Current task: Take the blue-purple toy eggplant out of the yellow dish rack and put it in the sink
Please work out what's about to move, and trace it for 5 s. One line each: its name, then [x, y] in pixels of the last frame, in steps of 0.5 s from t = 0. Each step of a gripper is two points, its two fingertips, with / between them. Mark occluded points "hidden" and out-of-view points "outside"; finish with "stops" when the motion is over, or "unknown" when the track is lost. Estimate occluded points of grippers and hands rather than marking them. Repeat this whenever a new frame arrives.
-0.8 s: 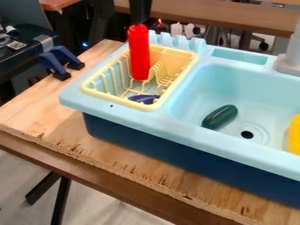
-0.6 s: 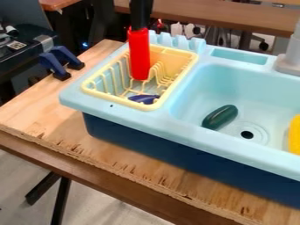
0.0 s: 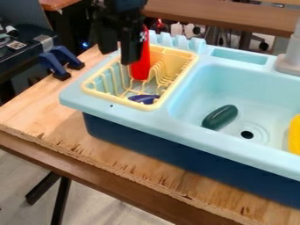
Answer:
blue-purple toy eggplant: [142, 101] [142, 101] [142, 101] [142, 101] hidden [142, 79] [175, 65] [210, 87] [229, 106] [245, 118] [247, 128]
black robot gripper: [109, 52]/[127, 63] [110, 77]/[127, 89] [124, 85]/[139, 97] [132, 95]/[147, 106] [127, 101]/[142, 111] [129, 87]/[145, 96] [165, 70]/[182, 78] [198, 91]/[221, 101] [218, 109]/[242, 119] [233, 122]/[258, 131] [235, 131]/[263, 141]

